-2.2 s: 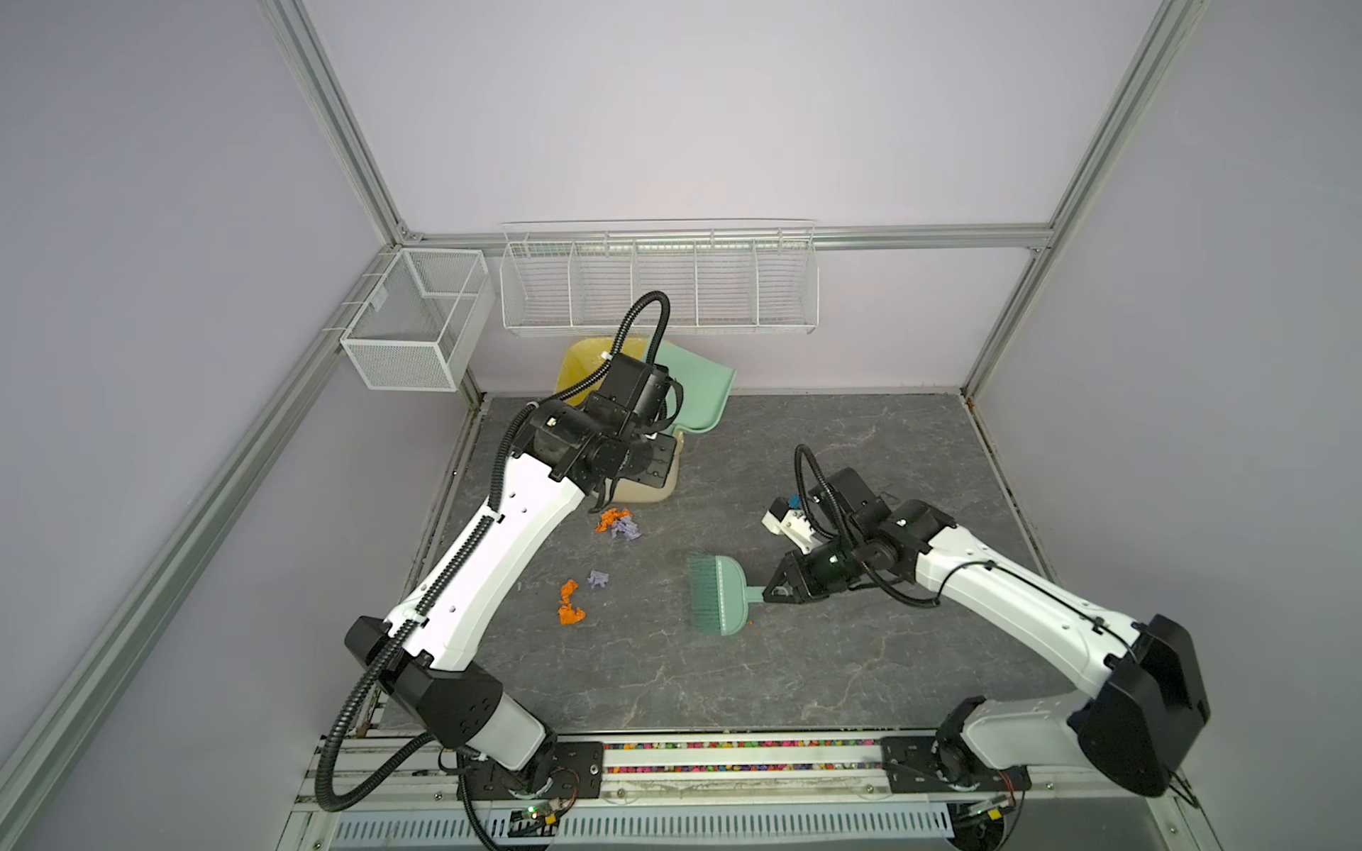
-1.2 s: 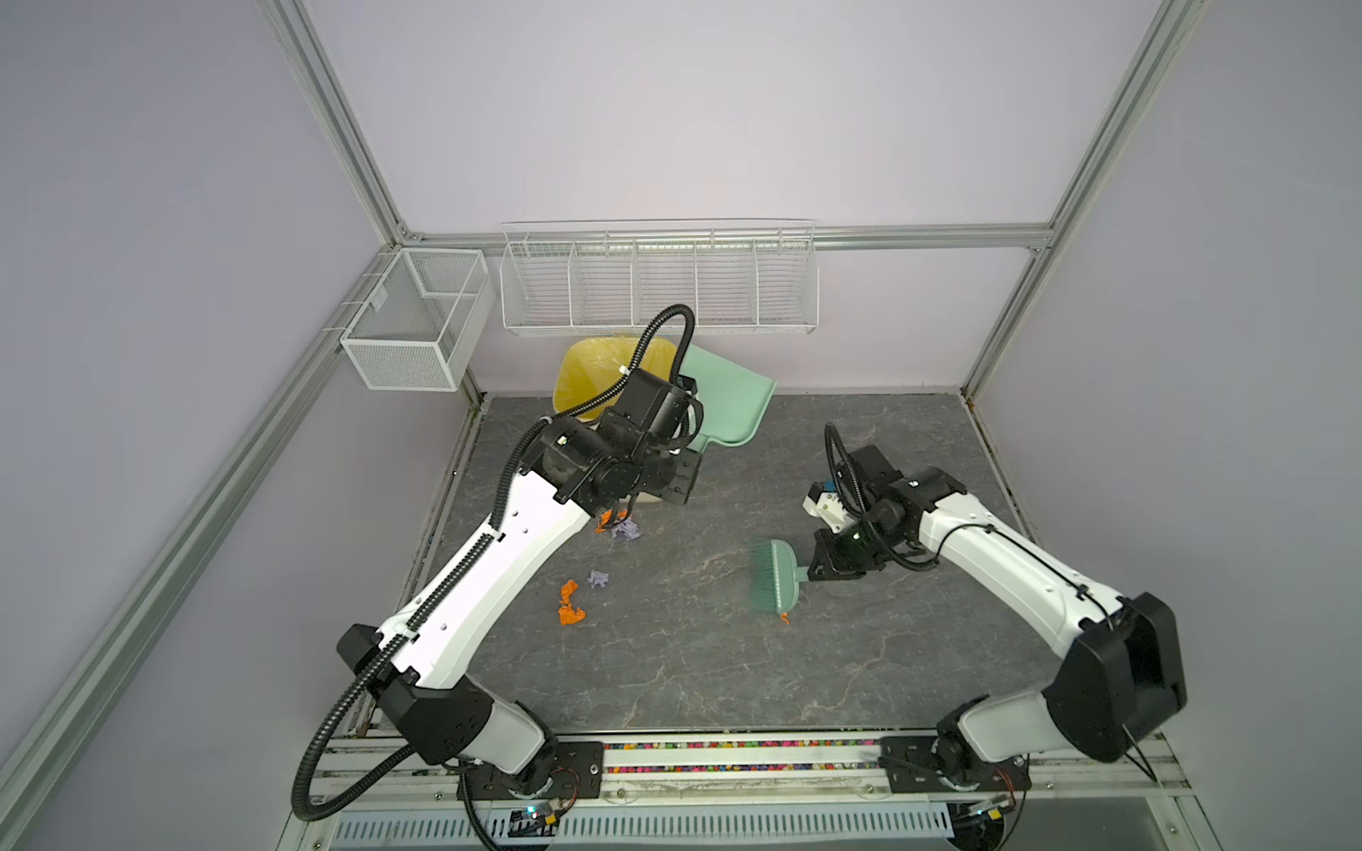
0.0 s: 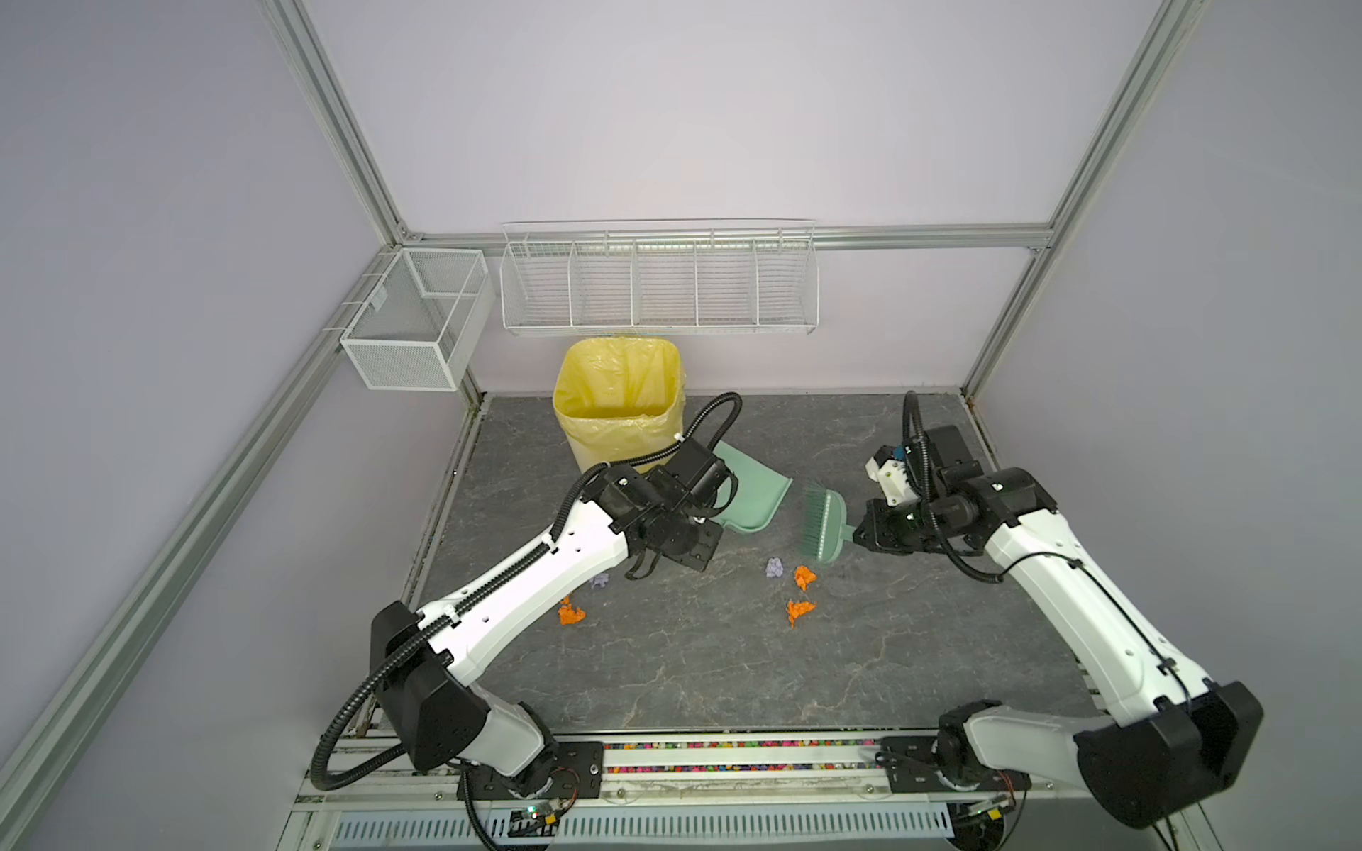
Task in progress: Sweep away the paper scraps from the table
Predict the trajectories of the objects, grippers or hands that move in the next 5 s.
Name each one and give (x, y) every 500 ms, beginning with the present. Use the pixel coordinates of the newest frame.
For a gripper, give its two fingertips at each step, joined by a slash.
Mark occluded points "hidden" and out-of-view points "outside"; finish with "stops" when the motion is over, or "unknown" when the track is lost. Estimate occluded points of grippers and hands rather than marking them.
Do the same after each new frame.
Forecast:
green dustpan: (738, 498) (753, 545) (773, 594) (770, 615) (768, 632) (767, 642) (767, 651) (765, 649) (767, 635) stops
green hand brush: (834, 528) (855, 528) (862, 515) (861, 512) (856, 513) (848, 518) (839, 523) (829, 537) (813, 543) (808, 518) (797, 518)
orange paper scrap: (804, 577) (804, 577) hidden hidden (804, 577) (804, 577) (804, 577) (800, 582) (786, 603) stops
robot's left gripper: (695, 545)/(696, 546) (710, 592)/(711, 592) (724, 627)/(725, 628) (727, 644)/(728, 644) (719, 667)/(720, 668) (706, 692)/(707, 692) (711, 694)/(712, 695) (717, 684)/(718, 684) (719, 672)/(720, 673) (722, 668)/(723, 668) (722, 659)/(723, 660)
robot's right gripper: (856, 539)/(859, 539) (875, 539)/(879, 539) (878, 527)/(882, 527) (877, 526)/(881, 526) (876, 520)/(880, 520) (873, 517)/(877, 517) (860, 521)/(864, 521) (844, 540)/(848, 540) (828, 563)/(832, 562) (831, 527)/(835, 527) (812, 524)/(815, 523)

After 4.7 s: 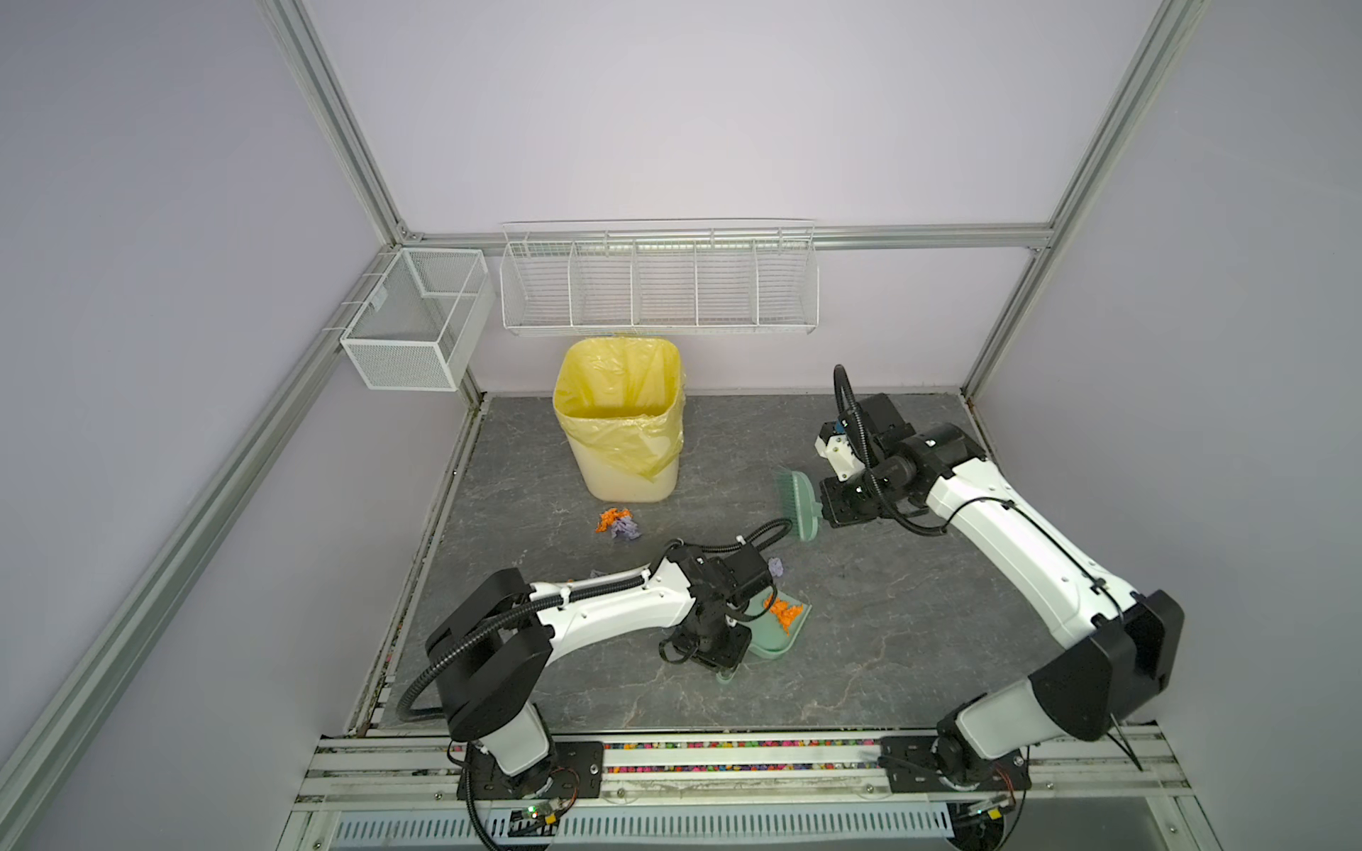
green dustpan: (768, 630) (768, 623) (767, 616) (765, 616) (762, 615) (762, 611) (758, 588) (757, 529) (765, 483) (762, 477) (737, 439)
green hand brush: (809, 504) (789, 527) (793, 526) (806, 520) (800, 523) (792, 543) (810, 517) (826, 494) (833, 501) stops
orange paper scrap: (781, 611) (779, 602) (778, 594) (775, 593) (767, 599) (751, 608) (748, 584) (755, 534) (769, 501) (767, 493) (743, 454)
orange paper scrap: (787, 617) (789, 608) (789, 600) (786, 599) (782, 601) (779, 604) (773, 583) (776, 528) (789, 487) (782, 482) (753, 447)
robot's left gripper: (721, 667)/(722, 667) (723, 657)/(724, 657) (722, 651)/(723, 651) (720, 653)/(721, 654) (715, 654)/(716, 655) (715, 647)/(716, 647) (714, 625)/(715, 625) (711, 582)/(713, 582) (716, 524)/(717, 524) (728, 523)/(729, 523) (697, 494)/(698, 495)
robot's right gripper: (826, 515)/(829, 514) (806, 538)/(810, 537) (821, 535)/(824, 534) (826, 520)/(830, 519) (806, 540)/(810, 539) (818, 551)/(822, 550) (829, 520)/(833, 520) (844, 505)/(848, 505) (854, 515)/(858, 515) (850, 524)/(854, 524) (845, 524)/(849, 524)

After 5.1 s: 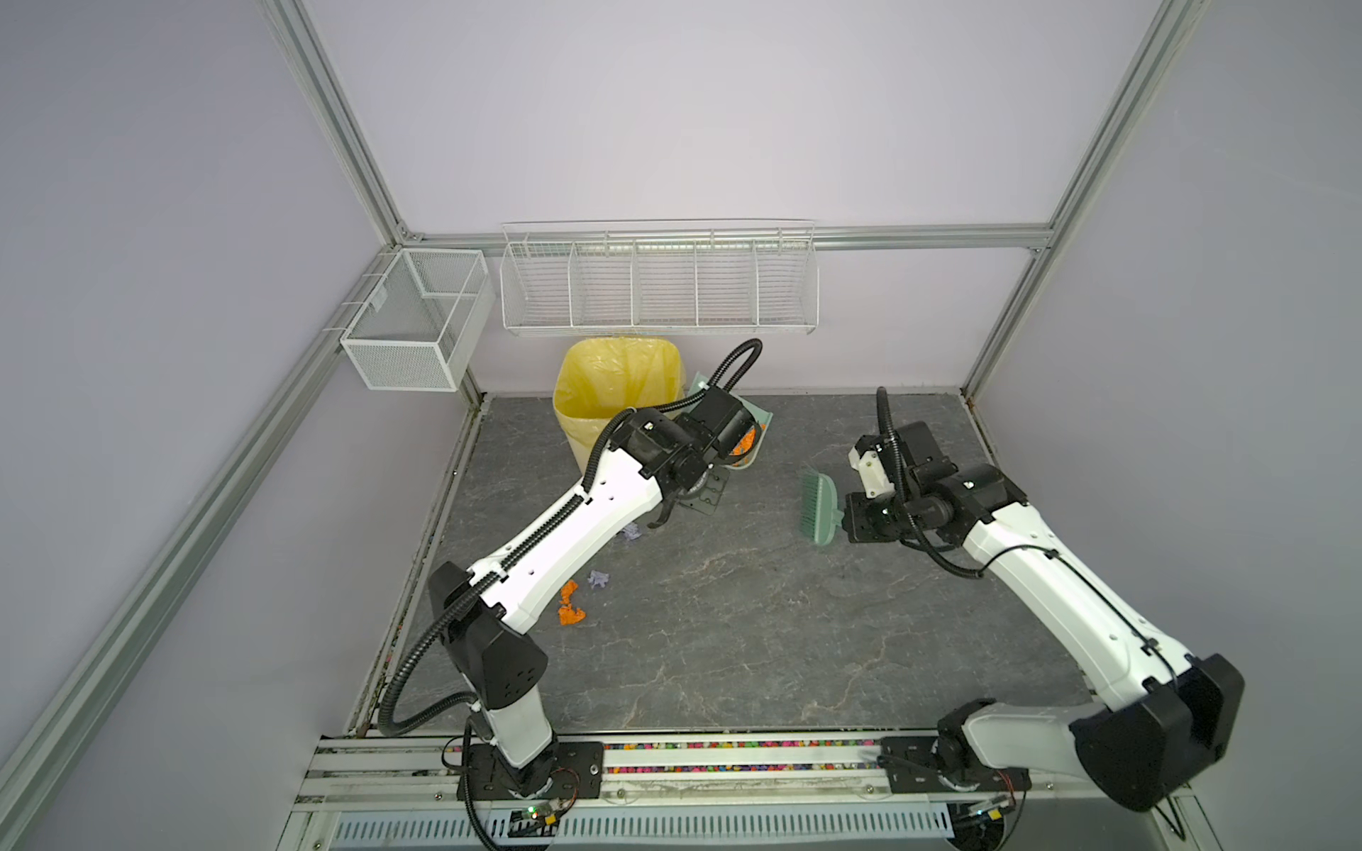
green dustpan: (732, 432) (694, 404) (653, 394) (615, 374) (586, 356) (580, 354) (585, 362) (589, 359) (611, 353) (653, 378) (676, 415)
green hand brush: (828, 511) (828, 513) (828, 515) (828, 517) (828, 515) (826, 516) (826, 515) (826, 518) (823, 519) (814, 518) (793, 519)
orange paper scrap: (738, 447) (700, 415) (666, 396) (641, 381) hidden hidden hidden hidden hidden hidden hidden
orange paper scrap: (747, 440) (711, 404) (679, 389) (645, 372) hidden (596, 379) hidden hidden hidden hidden hidden
robot's left gripper: (687, 486)/(689, 487) (649, 457)/(651, 458) (614, 447)/(615, 447) (583, 433)/(584, 433) (562, 423)/(563, 423) (551, 418)/(552, 418) (559, 411)/(559, 412) (565, 417)/(566, 417) (584, 412)/(585, 412) (624, 442)/(625, 443) (644, 477)/(645, 478)

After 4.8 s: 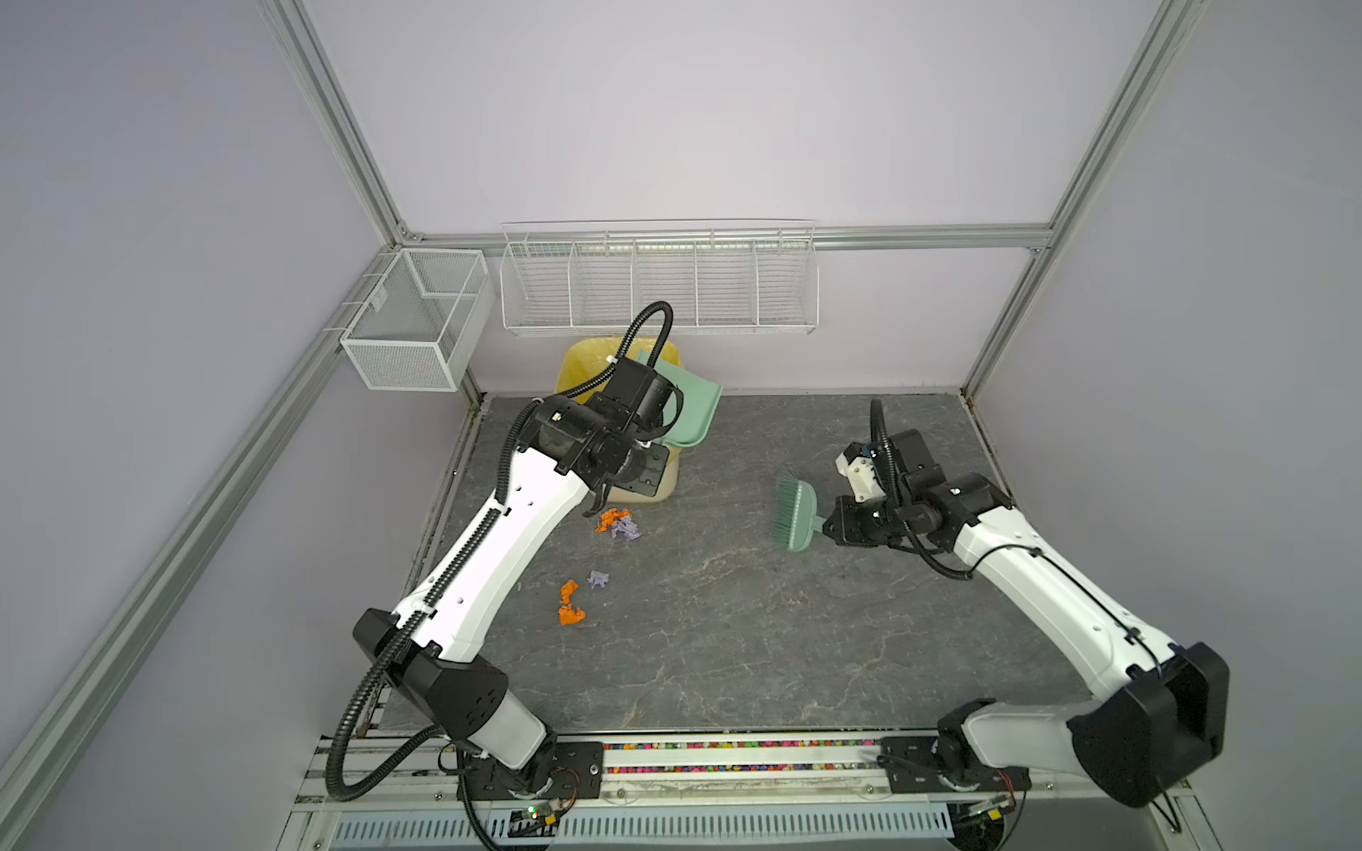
green dustpan: (675, 408) (679, 424) (683, 439) (678, 442) (665, 442) (655, 444) (650, 445) (652, 446) (656, 450) (661, 453) (673, 473)
green hand brush: (807, 517) (772, 522) (737, 528) (694, 547) (641, 567) (612, 576) (600, 581) (624, 580) (667, 574) (711, 569) (741, 554)
orange paper scrap: (570, 615) (570, 615) (570, 615) (570, 615) (570, 615) (570, 615) (568, 616) (589, 607) (628, 590) (667, 574) (693, 567)
robot's left gripper: (636, 468)/(637, 468) (655, 496)/(656, 497) (646, 504)/(647, 504) (636, 499)/(637, 499) (623, 498)/(624, 498) (610, 503)/(611, 503) (608, 505)/(610, 505) (608, 505)/(609, 505) (609, 505)/(610, 506) (620, 512)/(621, 512) (630, 518)/(631, 518)
robot's right gripper: (825, 530)/(828, 530) (816, 525)/(819, 526) (775, 533)/(778, 534) (723, 555)/(726, 556) (668, 574)/(671, 575) (630, 578)/(633, 579) (621, 584)/(623, 585) (621, 591)/(623, 592) (652, 598)/(655, 599) (722, 583)/(724, 585) (780, 562)/(783, 564)

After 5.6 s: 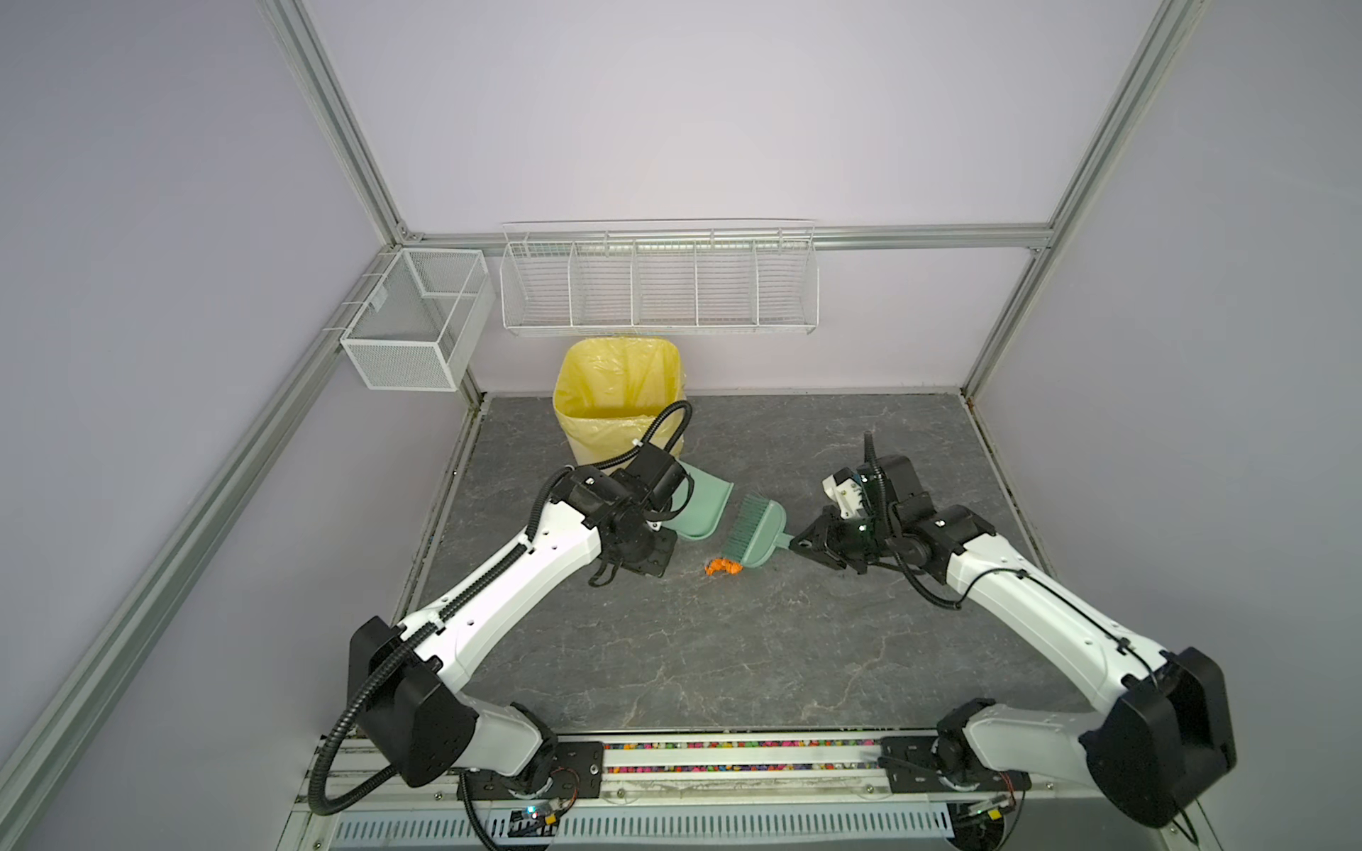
green dustpan: (689, 508) (689, 545) (702, 564) (705, 571) (713, 592) (715, 613) (713, 622) (705, 622) (705, 614) (713, 604) (713, 603)
green hand brush: (768, 534) (766, 521) (775, 508) (785, 484) (804, 493) (812, 493) (805, 485) (789, 490) (768, 514) (748, 537) (752, 500)
purple paper scrap: hidden hidden (749, 547) (749, 547) (749, 547) (749, 547) (749, 547) (749, 547) (738, 551) (704, 562) hidden
robot's left gripper: (647, 559)/(648, 559) (648, 594)/(649, 595) (659, 612)/(660, 612) (663, 614)/(664, 614) (670, 642)/(671, 643) (671, 660)/(672, 660) (670, 667)/(671, 668) (661, 662)/(663, 663) (664, 657)/(665, 657) (673, 644)/(674, 644) (671, 640)/(672, 640)
robot's right gripper: (791, 546)/(794, 548) (783, 532)/(786, 534) (794, 520)/(796, 523) (809, 500)/(812, 501) (826, 510)/(830, 511) (833, 507)/(836, 507) (817, 493)/(821, 492) (806, 494)/(809, 492) (782, 520)/(785, 518) (763, 551)/(766, 550) (784, 513)/(787, 512)

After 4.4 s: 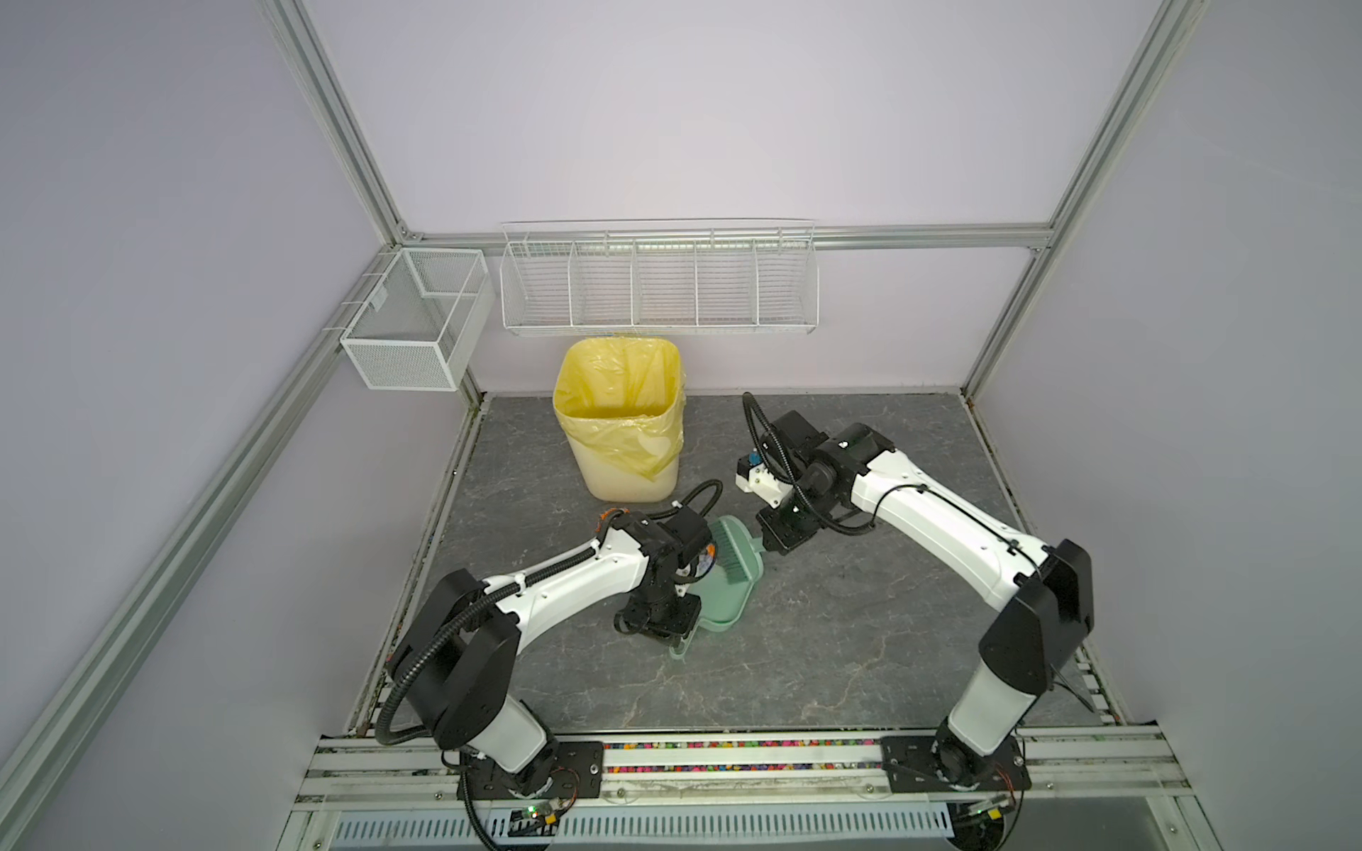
green dustpan: (713, 604) (713, 603) (711, 600) (710, 596) (712, 594) (713, 593) (713, 591) (713, 586) (713, 576) (711, 561) (705, 550)
green hand brush: (747, 545) (751, 507) (749, 491) (739, 520) (732, 532) (732, 515) (731, 529) (738, 522) (738, 525) (762, 515) (788, 504)
orange paper scrap: (709, 551) (718, 545) (723, 543) (718, 568) (711, 597) (712, 596) (715, 596) (717, 593) (717, 582) (717, 569) (710, 561)
robot's left gripper: (674, 644)/(675, 644) (672, 641)/(673, 641) (669, 637)/(670, 637) (671, 637)/(672, 637) (671, 633)/(672, 633) (673, 629)/(674, 630) (674, 628)/(675, 628) (671, 623)/(672, 623) (672, 613)/(673, 613) (675, 599)/(676, 599) (665, 594)/(666, 594)
robot's right gripper: (768, 547)/(771, 545) (781, 527)/(784, 526) (770, 491)/(773, 490) (750, 524)/(753, 523) (761, 533)/(764, 532) (745, 504)/(748, 503) (724, 520)/(727, 518) (767, 527)/(770, 526) (764, 534)/(767, 533) (791, 526)/(795, 526) (813, 519)/(816, 518)

